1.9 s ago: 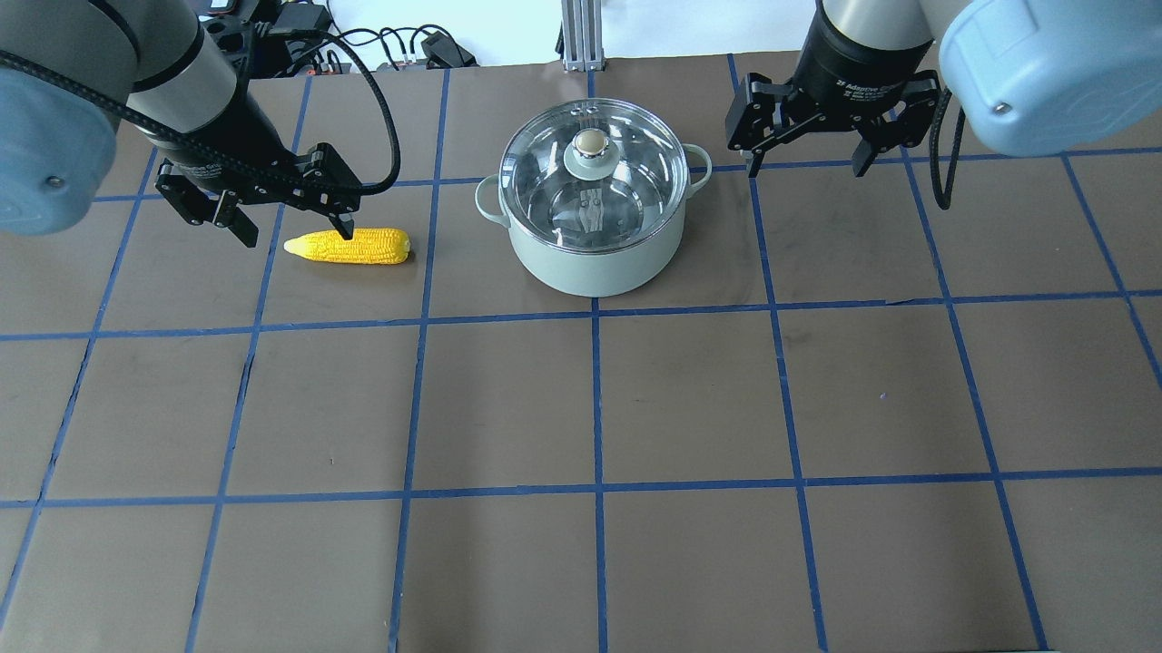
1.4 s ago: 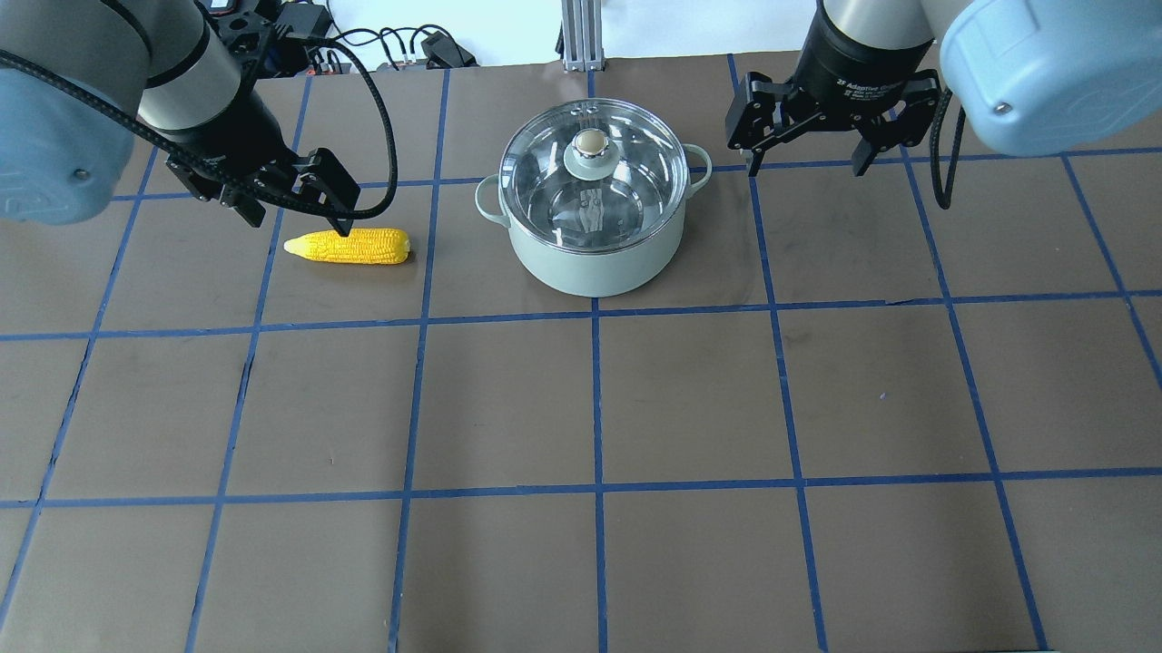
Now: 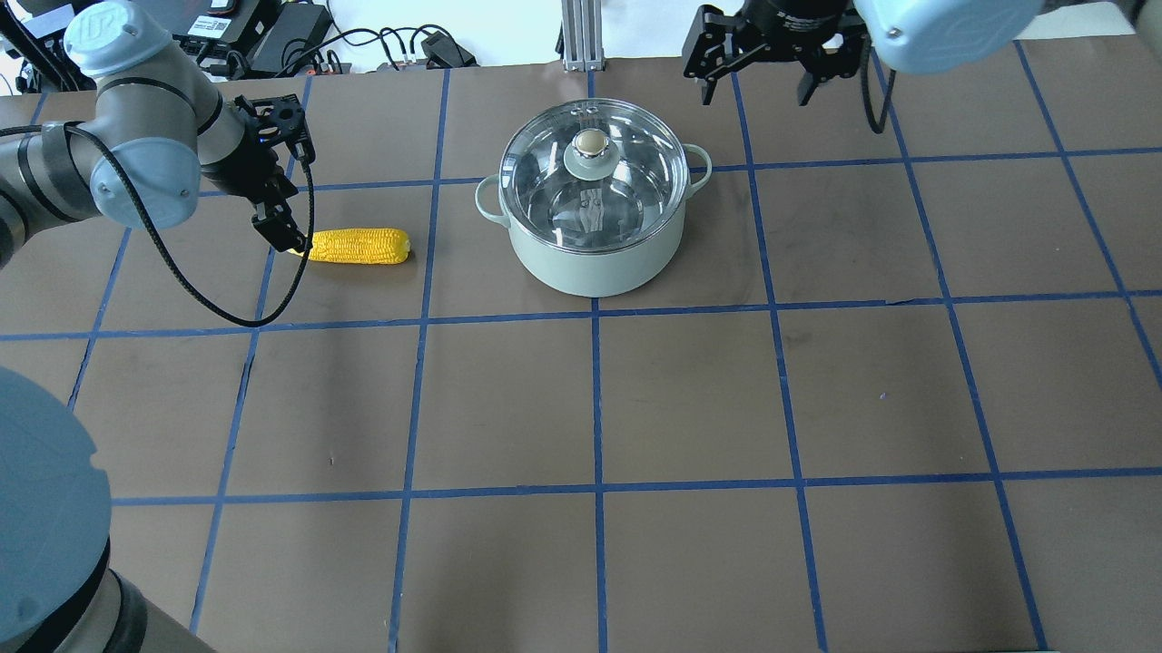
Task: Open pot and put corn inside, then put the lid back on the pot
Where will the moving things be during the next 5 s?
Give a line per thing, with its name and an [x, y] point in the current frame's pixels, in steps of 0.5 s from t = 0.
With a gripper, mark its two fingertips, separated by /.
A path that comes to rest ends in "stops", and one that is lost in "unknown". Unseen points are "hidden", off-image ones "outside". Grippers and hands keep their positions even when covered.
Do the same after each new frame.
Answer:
yellow corn cob: [350, 245] [350, 245] [350, 245] [350, 245] [351, 244] [357, 235] [354, 210] [343, 164] [371, 116] [435, 95] [522, 122]
glass pot lid: [592, 174] [592, 174] [592, 174] [592, 174] [591, 174] [588, 169] [592, 156] [644, 131] [756, 127] [826, 141] [830, 148]
robot's left gripper: [292, 198]/[306, 248] [308, 210]/[319, 258] [320, 220]/[330, 266] [334, 215]/[341, 262] [345, 222]/[351, 268] [358, 234]/[361, 264] [366, 208]/[370, 233] [350, 162]/[357, 185] [369, 105]/[379, 129] [456, 93]/[467, 118] [552, 124]/[560, 150]
robot's right gripper: [712, 99]/[800, 101] [593, 105]/[668, 110] [567, 133]/[636, 136] [566, 144]/[631, 146] [563, 155]/[616, 155] [568, 157]/[606, 157] [571, 135]/[610, 135] [612, 106]/[654, 104] [747, 98]/[795, 93] [811, 118]/[860, 110] [810, 123]/[859, 115]

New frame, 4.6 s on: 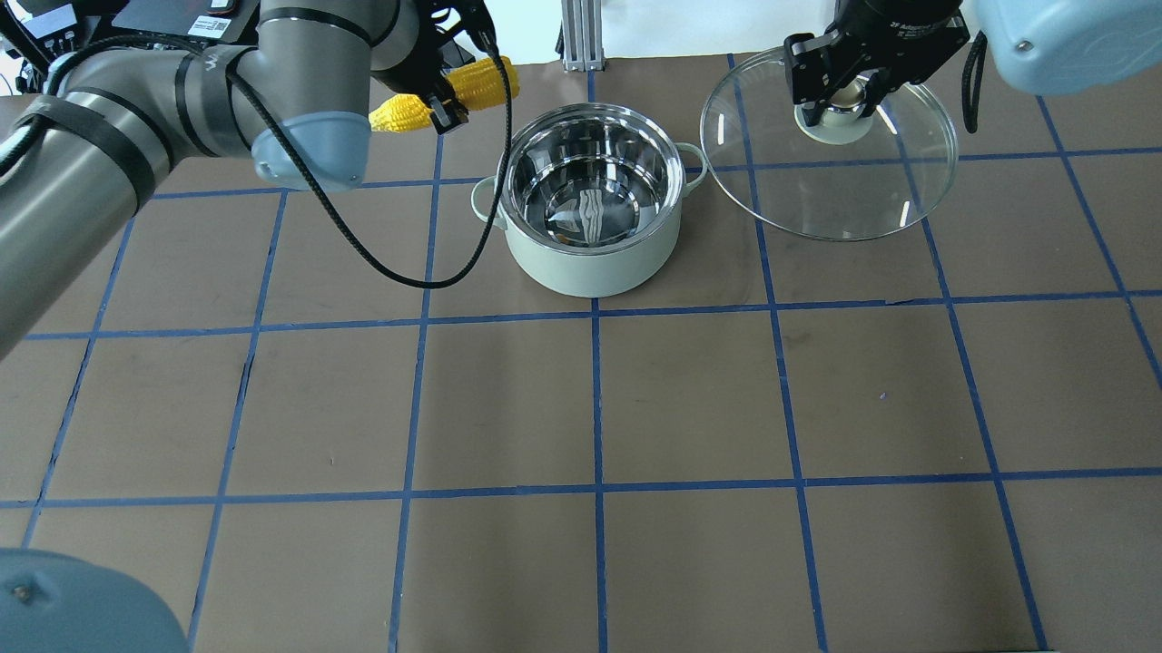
yellow corn cob: [447, 96] [537, 128] [571, 149] [584, 158] [590, 187] [594, 191] stops
glass pot lid: [830, 143] [830, 149] [830, 149] [830, 149] [826, 147] [796, 132] [766, 118] [725, 110] [650, 121] [595, 132] [584, 145]
robot's left gripper: [477, 99]/[488, 124] [559, 127]/[567, 152] [574, 142]/[581, 166] [583, 146]/[592, 171] [566, 107]/[596, 167] [520, 89]/[565, 144] [413, 83]/[480, 116] [352, 127]/[436, 138] [331, 184]/[418, 187] [335, 212]/[421, 215] [337, 213]/[423, 216]
robot's right gripper: [811, 121]/[860, 113] [810, 123]/[859, 115] [811, 123]/[860, 115] [810, 121]/[859, 113] [810, 121]/[859, 113] [809, 121]/[858, 113] [799, 106]/[848, 98] [700, 82]/[746, 77] [624, 100]/[667, 98] [578, 105]/[618, 107] [571, 120]/[609, 124]

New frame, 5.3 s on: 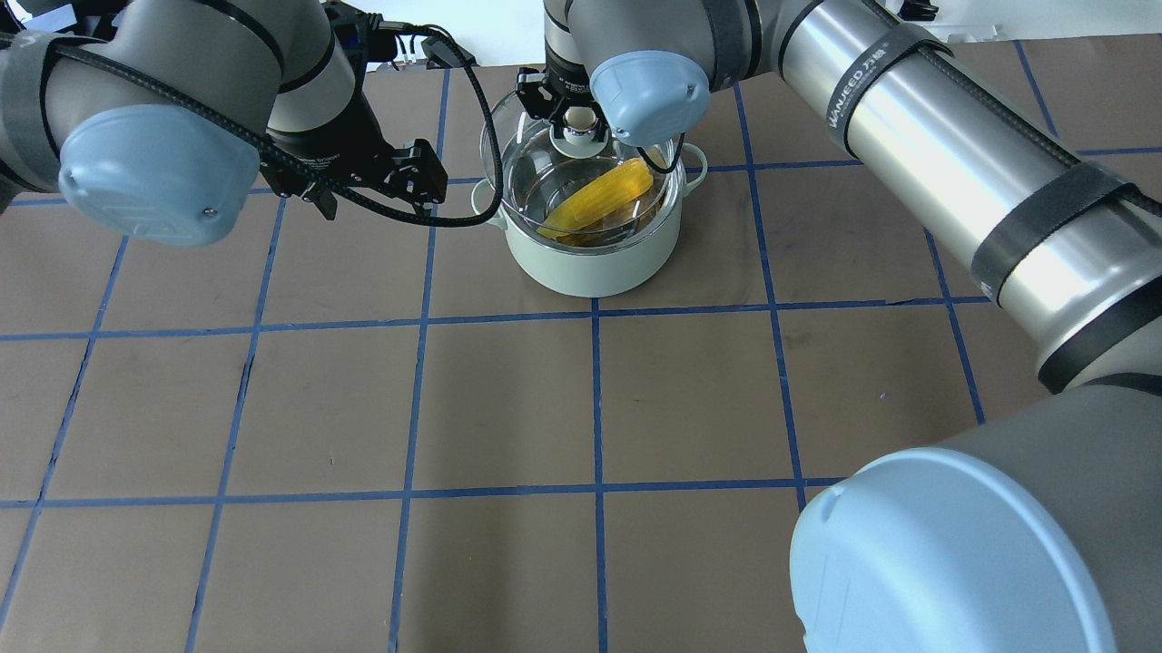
robot's left gripper: [338, 213]/[424, 216] [341, 215]/[426, 217] [342, 215]/[427, 218] [342, 216]/[427, 219] [343, 217]/[427, 219] [342, 216]/[427, 219] [325, 207]/[413, 207] [291, 195]/[380, 185] [250, 192]/[344, 184] [225, 195]/[319, 185] [225, 198]/[320, 187]
robot's right gripper: [561, 131]/[600, 134] [563, 143]/[601, 145] [569, 152]/[606, 154] [575, 152]/[612, 153] [575, 155]/[612, 156] [574, 156]/[611, 158] [565, 150]/[617, 155] [560, 124]/[633, 127] [581, 140]/[655, 140] [621, 120]/[701, 118] [707, 120]/[800, 116]

